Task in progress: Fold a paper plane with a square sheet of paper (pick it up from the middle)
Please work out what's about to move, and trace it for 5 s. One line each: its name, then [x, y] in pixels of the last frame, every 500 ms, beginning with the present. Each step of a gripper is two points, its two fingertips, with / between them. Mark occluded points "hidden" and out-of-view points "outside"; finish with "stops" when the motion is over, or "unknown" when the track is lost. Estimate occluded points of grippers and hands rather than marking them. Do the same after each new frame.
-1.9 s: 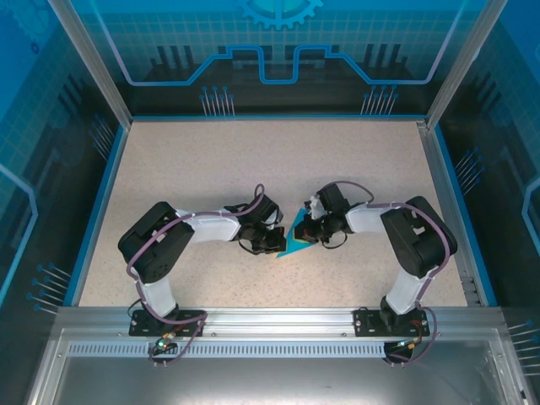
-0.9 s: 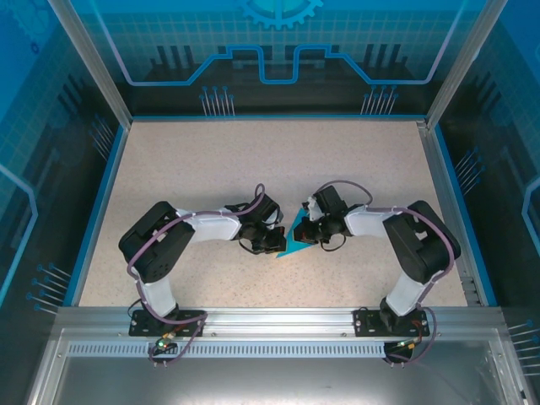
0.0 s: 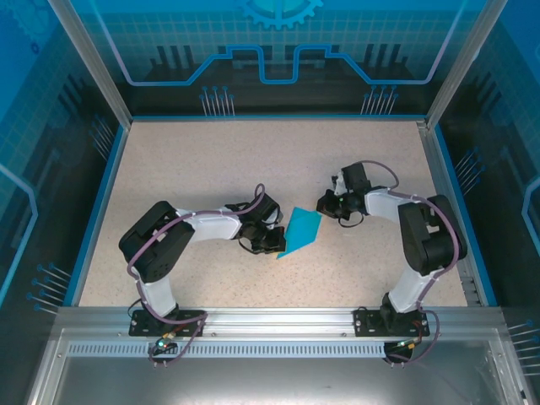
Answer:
teal folded paper: [300, 230] [300, 230] [300, 230] [296, 223] [286, 205] [285, 185] [286, 186] [282, 191] [266, 195] [248, 203] [256, 211]
robot's left gripper: [282, 252]/[282, 252] [286, 235]/[294, 234] [278, 227]/[289, 224] [269, 227]/[279, 221] [263, 222]/[281, 209] [276, 209]/[287, 197] [277, 200]/[282, 194] [279, 196]/[280, 195] [262, 194]/[264, 194] [240, 202]/[243, 203] [254, 213]/[272, 215]
robot's right gripper: [317, 209]/[318, 209] [311, 222]/[320, 228] [299, 223]/[308, 229] [293, 220]/[297, 223] [290, 208]/[290, 208] [286, 174]/[286, 175] [285, 179]/[285, 180] [284, 182]/[286, 185] [309, 177]/[324, 185] [323, 190]/[342, 199] [322, 191]/[341, 202]

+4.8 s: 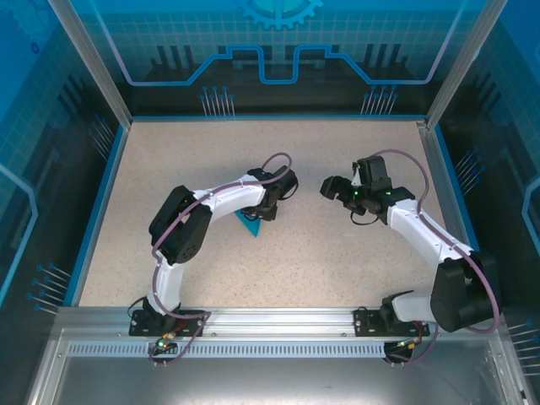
teal folded paper: [251, 211] [262, 212] [269, 213] [273, 213] [282, 214] [286, 215] stops
robot's left gripper: [248, 211]/[261, 214] [239, 200]/[262, 192] [216, 212]/[237, 195] [215, 213]/[236, 196] [222, 212]/[242, 196] [236, 219]/[257, 205] [250, 225]/[270, 210] [265, 227]/[279, 215] [273, 226]/[284, 216] stops
robot's right gripper: [324, 190]/[344, 200] [293, 195]/[313, 201] [252, 210]/[270, 211] [256, 224]/[272, 224] [281, 231]/[294, 228] [282, 222]/[296, 222] [283, 222]/[297, 223] [289, 221]/[299, 224] stops

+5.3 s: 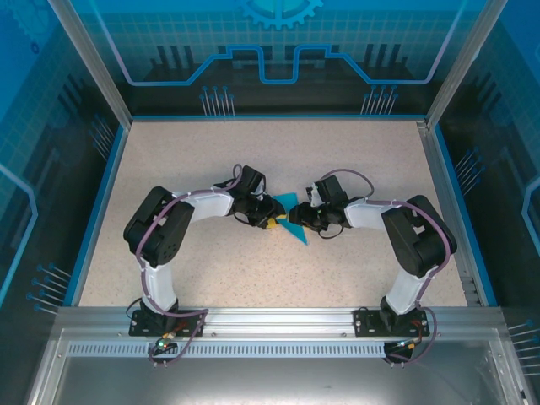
robot's left gripper: [278, 223]/[284, 218] [282, 222]/[282, 222] [285, 220]/[285, 220] [284, 220]/[285, 220] [284, 219]/[284, 219] [267, 209]/[275, 203] [263, 215]/[272, 207] [278, 216]/[284, 212] [283, 219]/[287, 216] stops
robot's right gripper: [290, 220]/[299, 224] [295, 218]/[306, 218] [294, 231]/[304, 226] [293, 227]/[300, 221] stops

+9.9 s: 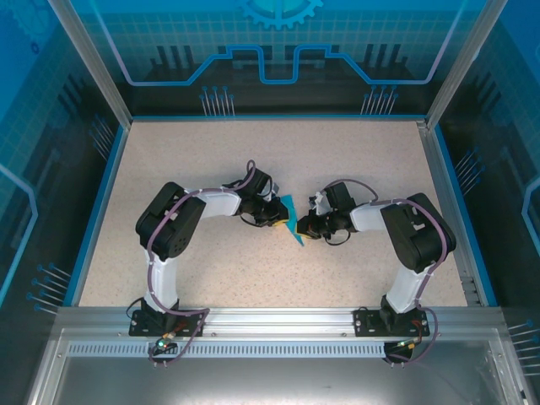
robot's right gripper: [295, 232]/[296, 232] [295, 231]/[297, 232] [297, 235]/[299, 236] [299, 236]/[302, 237] [288, 229]/[291, 230] [292, 235]/[295, 235] [293, 237]/[296, 237] [295, 237]/[297, 238] [296, 243]/[298, 243] [298, 245]/[300, 245] [291, 234]/[294, 234]

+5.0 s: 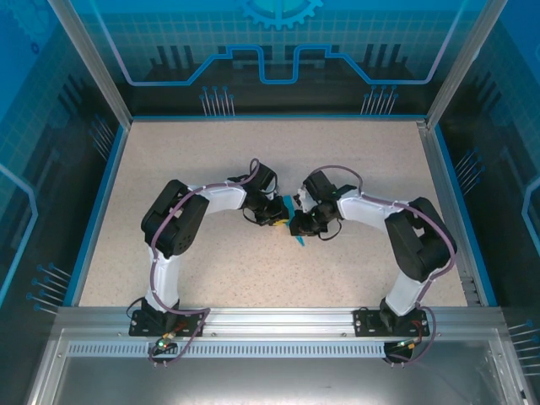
robot's left gripper: [284, 222]/[286, 221] [284, 222]/[286, 221] [285, 223]/[287, 222] [285, 223]/[287, 222] [285, 223]/[287, 222] [285, 223]/[287, 222] [285, 223]/[287, 222] [285, 222]/[288, 221] [279, 211]/[282, 209] [271, 200]/[274, 199] [264, 190]/[268, 189]
robot's right gripper: [292, 234]/[294, 234] [293, 240]/[296, 240] [300, 248]/[302, 248] [290, 229]/[292, 229] [296, 239]/[298, 239] [297, 233]/[299, 233] [292, 235]/[294, 235] stops

